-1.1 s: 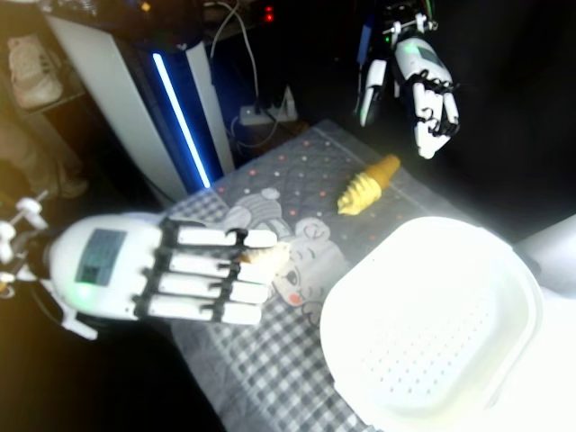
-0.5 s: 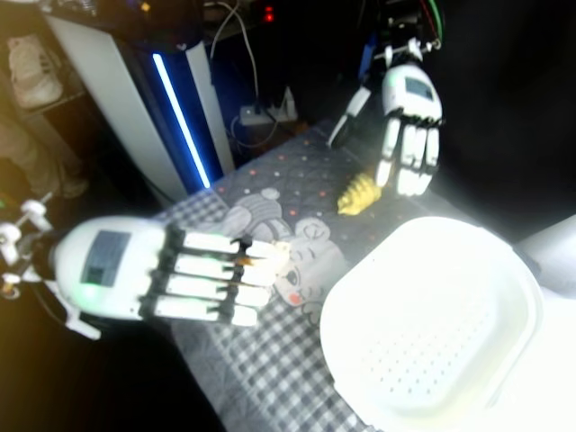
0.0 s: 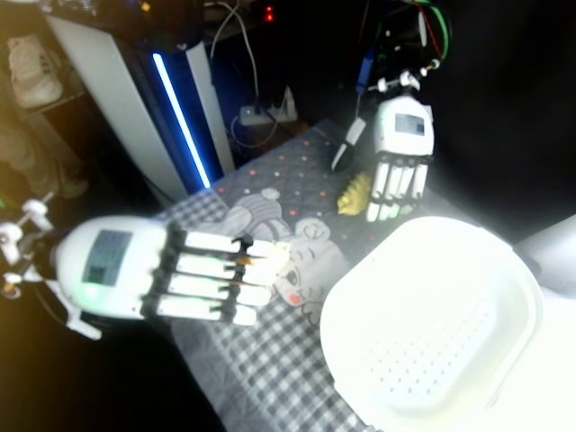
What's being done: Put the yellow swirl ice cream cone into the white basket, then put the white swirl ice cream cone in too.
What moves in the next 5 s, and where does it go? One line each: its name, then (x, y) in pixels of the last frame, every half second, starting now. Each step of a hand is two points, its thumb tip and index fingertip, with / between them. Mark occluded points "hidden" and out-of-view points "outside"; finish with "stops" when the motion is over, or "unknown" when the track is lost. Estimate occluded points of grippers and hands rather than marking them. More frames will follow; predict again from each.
yellow swirl ice cream cone: (368, 186) (368, 186) (370, 184) (396, 177) (456, 226) (463, 256) (471, 286) (473, 298) stops
left robot hand: (203, 240)/(274, 250) (203, 240)/(274, 250) (203, 241)/(275, 252) (207, 242)/(277, 253) (216, 246)/(284, 259) (216, 234)/(285, 241) (216, 223)/(287, 223) (228, 226)/(293, 228) (244, 242)/(292, 253) (262, 246)/(301, 262) (295, 245)/(340, 263)
right robot hand: (335, 169)/(372, 219) (346, 178)/(371, 220) (350, 176)/(374, 212) (371, 171)/(412, 205) (417, 224)/(497, 253) (391, 187)/(472, 212) (366, 149)/(448, 170) (350, 127)/(428, 147) (347, 127)/(418, 147) stops

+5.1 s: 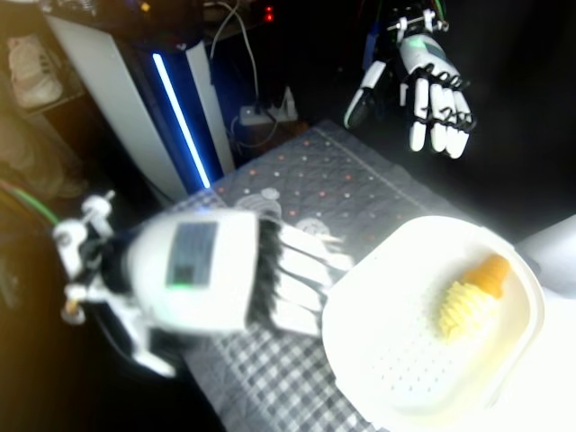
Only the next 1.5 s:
white swirl ice cream cone: hidden hidden (398, 363) (381, 339)
left robot hand: (301, 245)/(348, 264) (356, 246)/(432, 276) (372, 241)/(507, 290) (258, 183)/(345, 172)
right robot hand: (347, 125)/(417, 149) (343, 128)/(412, 152) (341, 129)/(409, 154) (355, 80)/(468, 91)

